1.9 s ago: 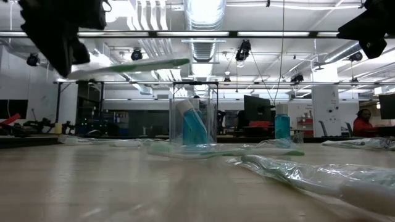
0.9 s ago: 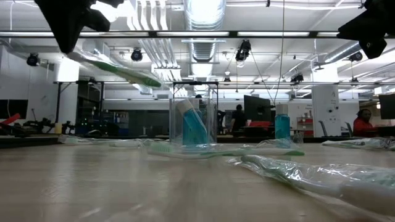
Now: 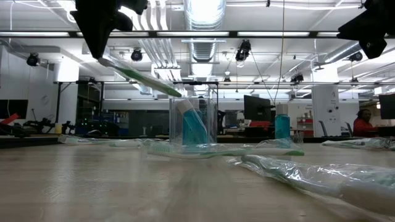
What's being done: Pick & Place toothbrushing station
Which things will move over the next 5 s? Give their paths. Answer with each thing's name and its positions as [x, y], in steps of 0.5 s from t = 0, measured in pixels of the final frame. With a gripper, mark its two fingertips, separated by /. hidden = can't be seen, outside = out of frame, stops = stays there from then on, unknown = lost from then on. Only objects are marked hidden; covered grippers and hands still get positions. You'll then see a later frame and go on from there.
wrapped green and white toothbrush: [141, 78] [154, 60] [166, 45] [176, 34] [184, 28] [193, 21] [195, 20] [194, 22] [192, 25] [190, 28] [188, 32]
robot's left gripper: [99, 58]/[99, 58] [107, 52]/[107, 52] [116, 47]/[116, 47] [138, 40]/[138, 40] [145, 38]/[145, 38] [150, 35]/[150, 35] stops
robot's right gripper: [338, 32]/[337, 36] [338, 32]/[337, 36] [338, 32]/[337, 36] [338, 32]/[337, 36] [338, 32]/[337, 36] [338, 32]/[337, 36] [335, 26]/[334, 31] [324, 26]/[324, 30] [294, 5]/[294, 10] outside/[282, 5] outside/[280, 24]

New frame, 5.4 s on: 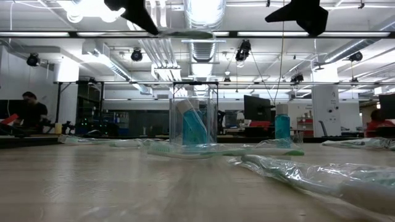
wrapped green and white toothbrush: [186, 35] [191, 36] [193, 34] [196, 24] [188, 30] [178, 43] [179, 54] [181, 57] [187, 56] [196, 61] [203, 77]
robot's left gripper: [156, 32]/[156, 32] [165, 26]/[165, 26] [168, 29]/[168, 29] [173, 22]/[173, 22] [177, 17]/[177, 17] [176, 24]/[176, 24] [176, 23]/[176, 23] [175, 24]/[175, 24] [174, 24]/[174, 26] [160, 26]/[163, 31] [160, 27]/[163, 30]
robot's right gripper: outside/[266, 20] outside/[240, 20] [210, 5]/[218, 29] [199, 18]/[206, 38] [178, 8]/[185, 29] [165, 15]/[173, 30] [172, 22]/[175, 27] [172, 22]/[175, 27] [173, 22]/[175, 26] [189, 19]/[192, 23] [195, 41]/[198, 43]

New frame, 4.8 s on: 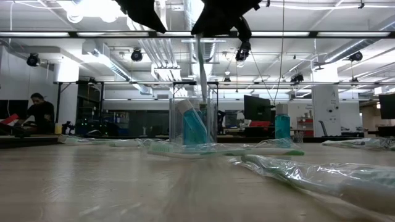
wrapped green and white toothbrush: [201, 69] [207, 90] [204, 92] [193, 106] [191, 110] stops
robot's left gripper: [160, 27]/[163, 30] [159, 27]/[163, 31] [159, 28]/[162, 31] [159, 28]/[162, 31] [158, 27]/[162, 30] [152, 17]/[156, 17] [144, 1]/outside [143, 7]/[145, 5] [144, 6]/[144, 6] [134, 9]/[138, 7] [122, 20]/[124, 16]
robot's right gripper: [194, 34]/[197, 36] [198, 54]/[201, 55] [197, 55]/[202, 58] [197, 58]/[204, 63] [219, 36]/[225, 40] [256, 47]/[262, 52] [274, 60]/[282, 64] [285, 83]/[294, 85] [282, 89]/[291, 90] [284, 89]/[292, 90] [279, 81]/[287, 83]

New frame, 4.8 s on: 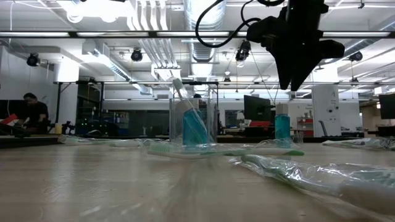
robot's left gripper: outside [124, 44]/[127, 40] [124, 39]/[127, 35] stops
robot's right gripper: [284, 88]/[293, 90] [277, 70]/[285, 72] [274, 73]/[282, 76] [268, 65]/[276, 68] [268, 65]/[276, 68] [267, 71]/[278, 74] [273, 98]/[287, 102] [274, 105]/[285, 108] [278, 107]/[284, 108] [279, 107]/[282, 108] [272, 102]/[281, 104]

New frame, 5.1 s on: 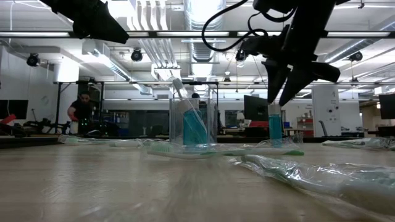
blue mouthwash bottle: [275, 126] [276, 126] [276, 126] [272, 122] [269, 119] [252, 91] [228, 78] [215, 85] [213, 104] [209, 118] [206, 122]
robot's right gripper: [270, 102]/[279, 104] [266, 104]/[277, 107] [268, 109]/[279, 112] [270, 110]/[277, 112] [271, 109]/[278, 111] [251, 72]/[257, 76] [227, 54]/[232, 59] [217, 66]/[223, 71] [212, 88]/[220, 92] [210, 89]/[220, 94] [214, 77]/[225, 83]

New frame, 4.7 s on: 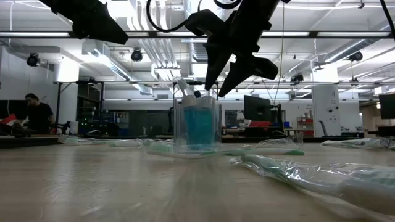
robot's right gripper: [209, 88]/[220, 95] [228, 64]/[240, 70] [266, 43]/[278, 51] outside/[349, 12] outside outside outside outside outside outside outside

